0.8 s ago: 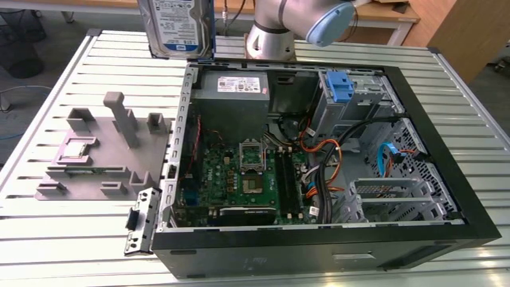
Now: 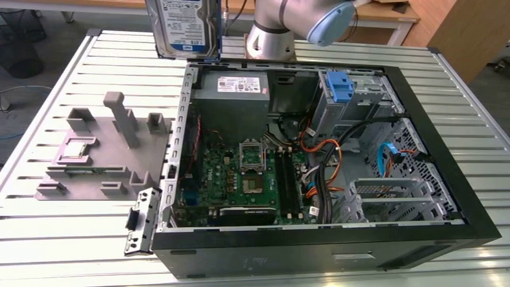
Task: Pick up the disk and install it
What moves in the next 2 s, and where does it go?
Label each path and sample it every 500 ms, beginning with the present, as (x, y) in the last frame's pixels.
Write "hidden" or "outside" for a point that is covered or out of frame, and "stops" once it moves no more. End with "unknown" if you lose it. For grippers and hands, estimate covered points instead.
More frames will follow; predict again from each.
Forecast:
hard disk drive: (182, 22) (189, 22) (192, 22) stops

